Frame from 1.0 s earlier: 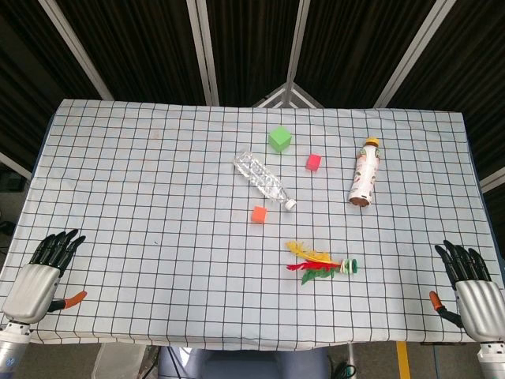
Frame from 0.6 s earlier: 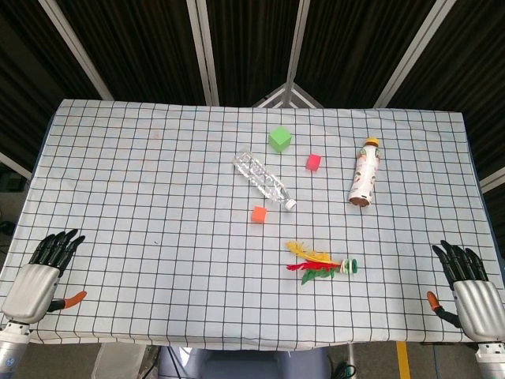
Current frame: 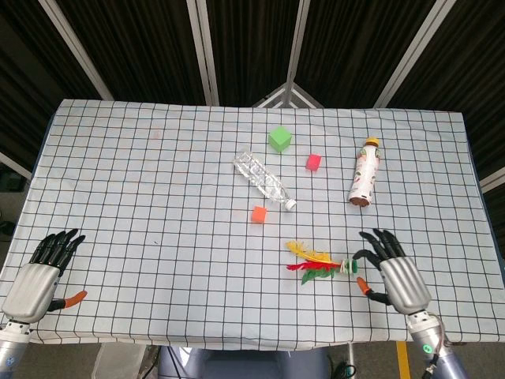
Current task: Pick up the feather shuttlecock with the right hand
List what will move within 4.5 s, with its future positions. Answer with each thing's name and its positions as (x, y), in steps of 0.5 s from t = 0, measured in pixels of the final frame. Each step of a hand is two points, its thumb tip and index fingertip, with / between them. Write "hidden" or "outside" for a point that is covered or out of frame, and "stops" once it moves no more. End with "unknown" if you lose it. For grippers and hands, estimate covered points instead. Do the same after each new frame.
colorful feather shuttlecock: (322, 265) (322, 265) (322, 265) (322, 265) (322, 265) (318, 265) (317, 258) (333, 243) (338, 242) (352, 246)
right robot hand: (358, 278)/(354, 257) (301, 277)/(298, 261) (288, 271)/(288, 263) (287, 271)/(287, 264) (290, 272)/(289, 266) (290, 271)/(290, 267) (300, 256)/(300, 252) (334, 234)/(336, 230) (348, 235)/(350, 226) (375, 245)/(381, 209)

